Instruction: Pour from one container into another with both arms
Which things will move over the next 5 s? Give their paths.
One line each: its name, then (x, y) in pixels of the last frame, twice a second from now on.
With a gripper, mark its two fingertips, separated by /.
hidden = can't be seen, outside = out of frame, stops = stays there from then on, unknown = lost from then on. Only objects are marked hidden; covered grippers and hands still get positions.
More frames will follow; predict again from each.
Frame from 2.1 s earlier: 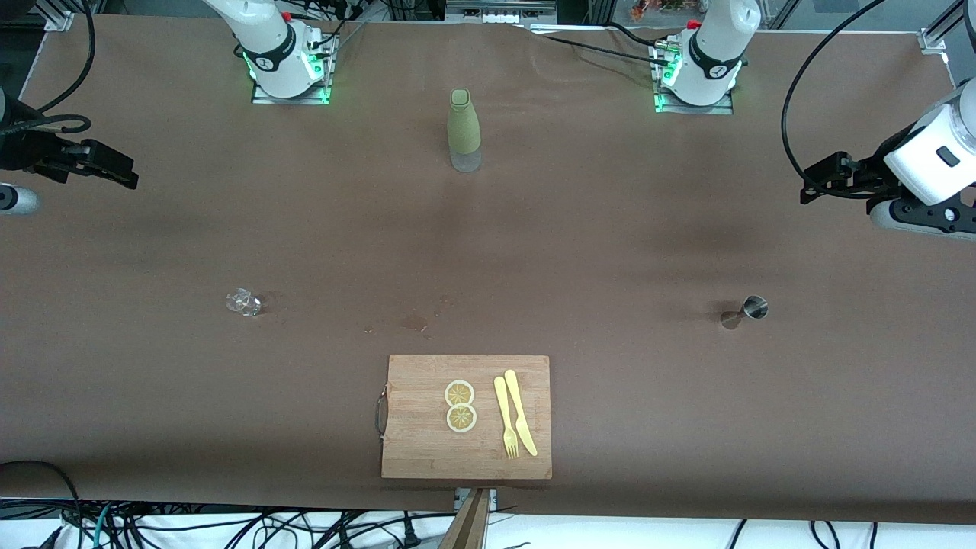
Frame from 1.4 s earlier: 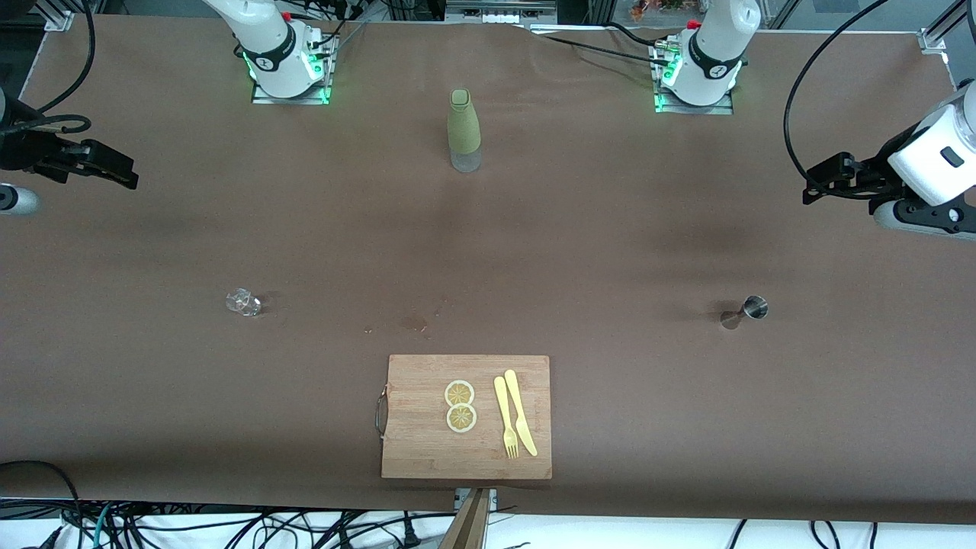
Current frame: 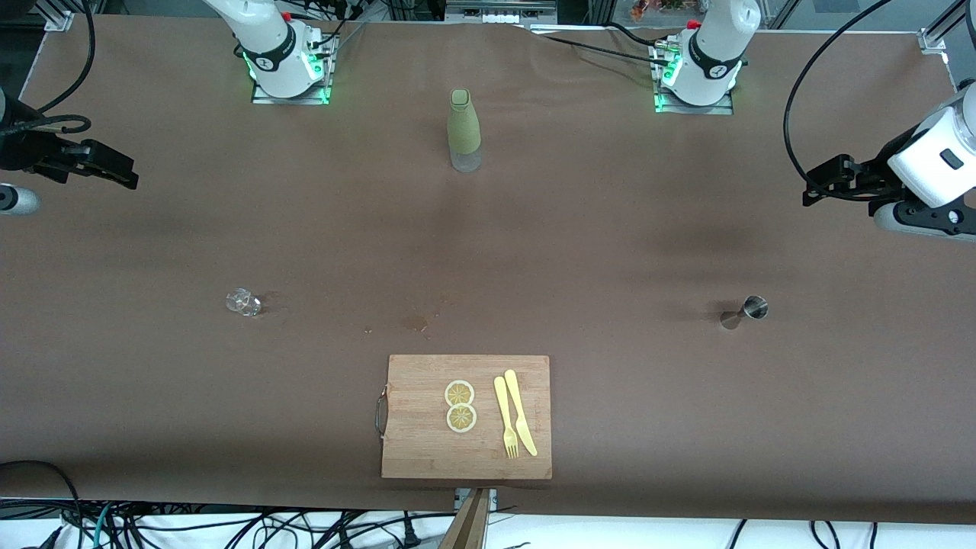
robot's left gripper: (806, 199)/(867, 208) (807, 200)/(867, 209) (807, 200)/(867, 209) (808, 200)/(869, 209) (824, 206)/(884, 216) (844, 224)/(897, 247) (854, 244)/(890, 280) (841, 277)/(859, 320) (812, 301)/(823, 345) (774, 300)/(782, 340) (753, 305)/(763, 346)
robot's right gripper: (67, 177)/(131, 183) (66, 177)/(131, 183) (61, 183)/(125, 191) (66, 189)/(128, 197) (73, 186)/(134, 190) (71, 218)/(128, 204) (105, 277)/(144, 244) (157, 311)/(177, 269) (191, 324)/(201, 282) (212, 327)/(220, 287) (237, 324)/(243, 285)

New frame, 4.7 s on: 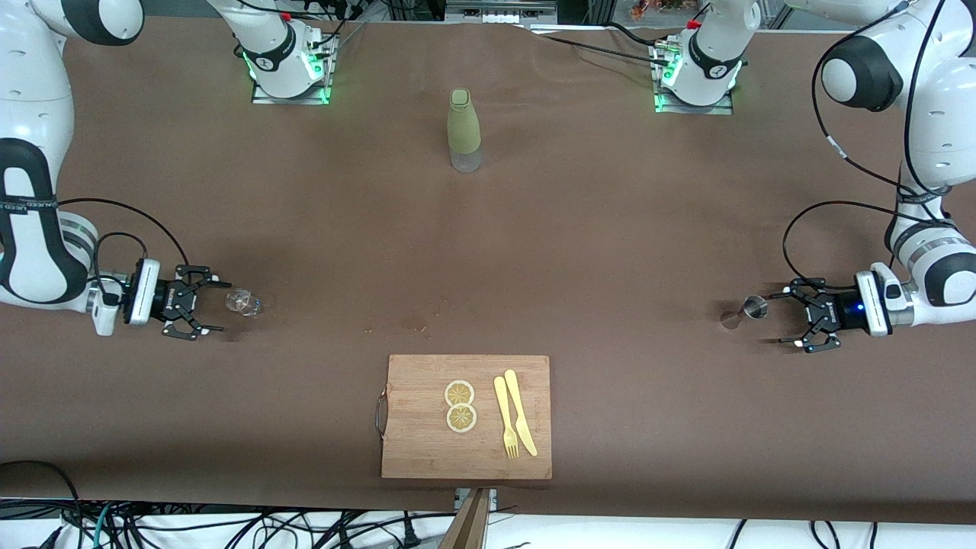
small clear glass cup: (244, 302) (244, 302) (244, 302) (244, 302) (244, 302) (244, 302) (249, 308) (256, 316) (274, 324) (297, 332) (308, 340)
robot's left gripper: (770, 300)/(779, 340) (745, 305)/(753, 345) (739, 306)/(746, 340) (737, 307)/(742, 337) (737, 309)/(741, 333) (737, 310)/(740, 331) (737, 315)/(739, 326) stops
robot's right gripper: (223, 327)/(230, 287) (242, 323)/(248, 284) (253, 324)/(259, 286) (260, 318)/(264, 289) (264, 317)/(267, 294) (266, 316)/(269, 300) (268, 318)/(271, 307) (284, 326)/(286, 314) (304, 332)/(304, 320) (328, 338)/(328, 326) (340, 348)/(341, 335)

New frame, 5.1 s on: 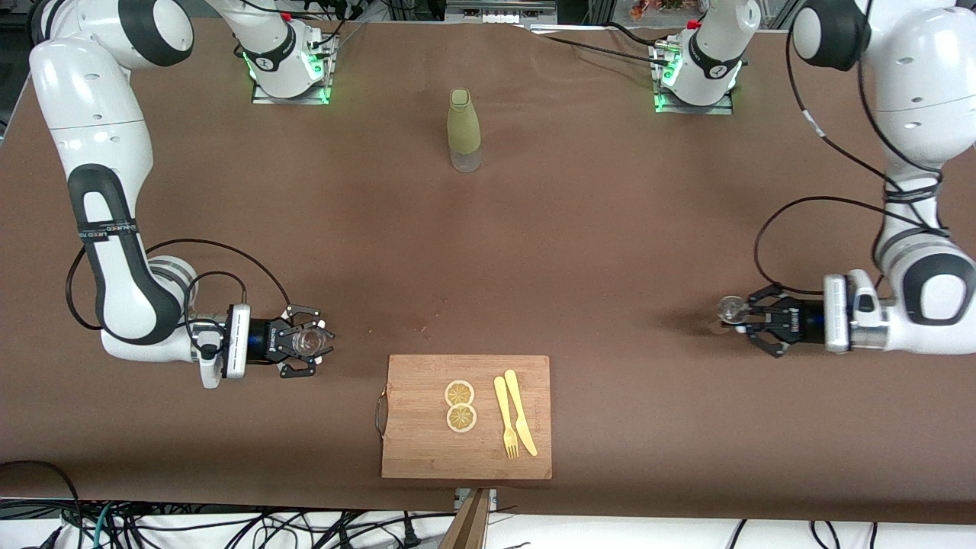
small clear glass cup: (310, 342) (325, 338) (341, 333) (356, 330) (369, 328) (375, 325) stops
metal jigger: (726, 314) (620, 308) (513, 301) (437, 298) (412, 300) (406, 302) stops
robot's left gripper: (718, 314)/(718, 324) (607, 316)/(606, 326) (493, 301)/(493, 311) (444, 295)/(446, 304) (423, 294)/(426, 303) (414, 295)/(417, 303) stops
robot's right gripper: (340, 348)/(340, 335) (340, 346)/(341, 334) (361, 334)/(361, 322) (380, 335)/(380, 322) (390, 332)/(390, 320) (392, 329)/(392, 317) (394, 325)/(395, 313) (390, 323)/(390, 312) (390, 321)/(391, 310) (390, 320)/(391, 310) (380, 328)/(381, 318)

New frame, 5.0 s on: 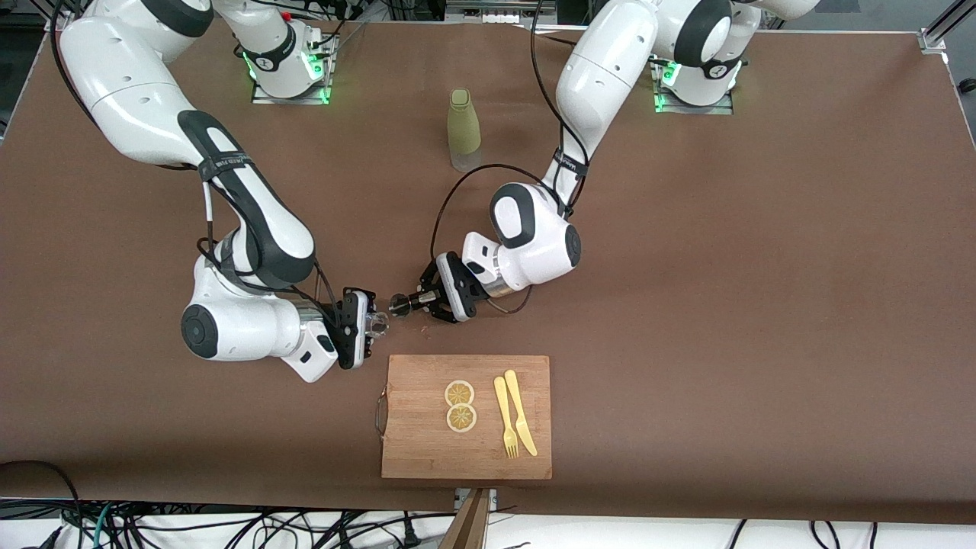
small clear glass cup: (377, 323) (375, 325) (381, 319) (384, 314) (388, 309) (376, 314) (359, 321) (342, 329) (311, 335) (276, 346) (252, 359)
metal jigger: (401, 307) (401, 307) (401, 307) (401, 308) (401, 308) (407, 311) (414, 315) (422, 319) (507, 309) (620, 288) (702, 272)
robot's left gripper: (411, 298)/(414, 307) (411, 299)/(414, 308) (411, 300)/(414, 308) (410, 300)/(413, 309) (410, 300)/(413, 309) (410, 300)/(413, 309) (410, 300)/(413, 309) (420, 309)/(423, 319) (497, 316)/(496, 327) (629, 279)/(624, 288) (702, 268)/(698, 276)
robot's right gripper: (380, 329)/(381, 318) (377, 331)/(378, 321) (384, 324)/(385, 313) (383, 317)/(383, 307) (385, 313)/(385, 302) (387, 311)/(386, 301) (383, 314)/(382, 304) (366, 328)/(365, 317) (335, 337)/(334, 327) (297, 356)/(298, 346) (272, 375)/(276, 366)

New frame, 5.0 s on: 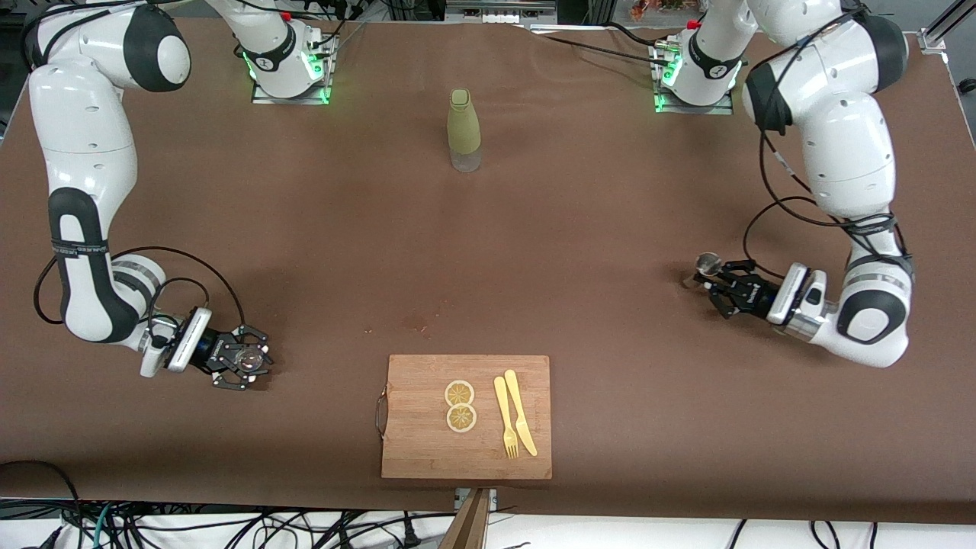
small clear glass cup: (252, 360) (257, 355) (249, 341) (241, 326) (241, 316) (242, 306) (240, 303) (236, 304) stops
metal jigger: (700, 271) (727, 277) (752, 295) (761, 311) (766, 317) (771, 322) stops
robot's left gripper: (697, 268)/(693, 276) (726, 273)/(723, 281) (752, 294)/(751, 302) (755, 311)/(756, 319) (762, 318)/(764, 327) (763, 312)/(768, 336) (777, 315)/(788, 354) (796, 325)/(806, 365) (850, 322)/(861, 372) (874, 279)/(903, 334) (859, 245)/(913, 281)
robot's right gripper: (274, 373)/(278, 364) (277, 370)/(281, 361) (274, 354)/(276, 346) (265, 341)/(269, 333) (260, 325)/(264, 318) (260, 319)/(266, 311) (256, 323)/(265, 310) (222, 331)/(249, 299) (191, 326)/(218, 294) (142, 326)/(169, 290) (82, 300)/(117, 266)

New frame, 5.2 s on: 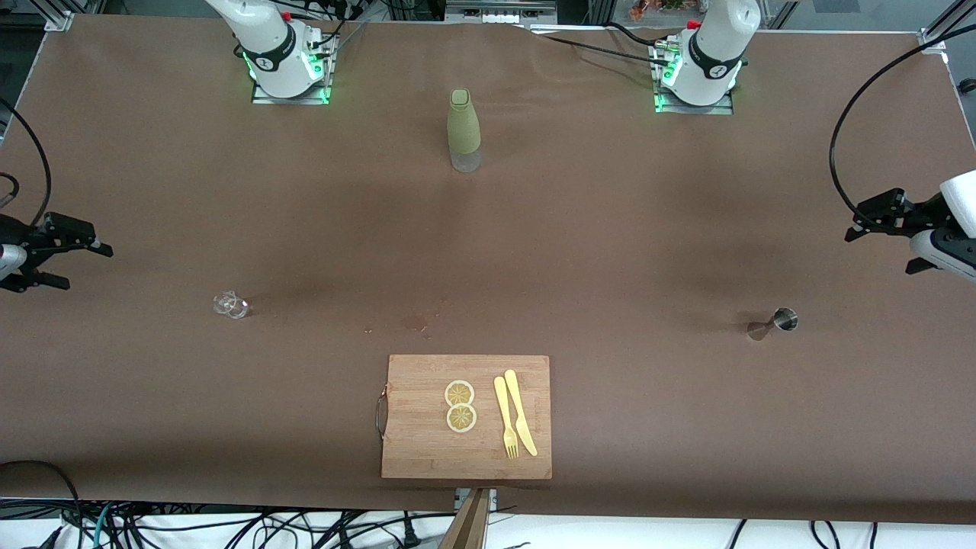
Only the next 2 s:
robot's left gripper: (849, 237)/(905, 265) (804, 211)/(861, 221) (784, 206)/(843, 213) stops
robot's right gripper: (69, 283)/(109, 253) (74, 229)/(125, 218) (86, 197)/(141, 196) (55, 185)/(114, 184) (53, 187)/(115, 186)

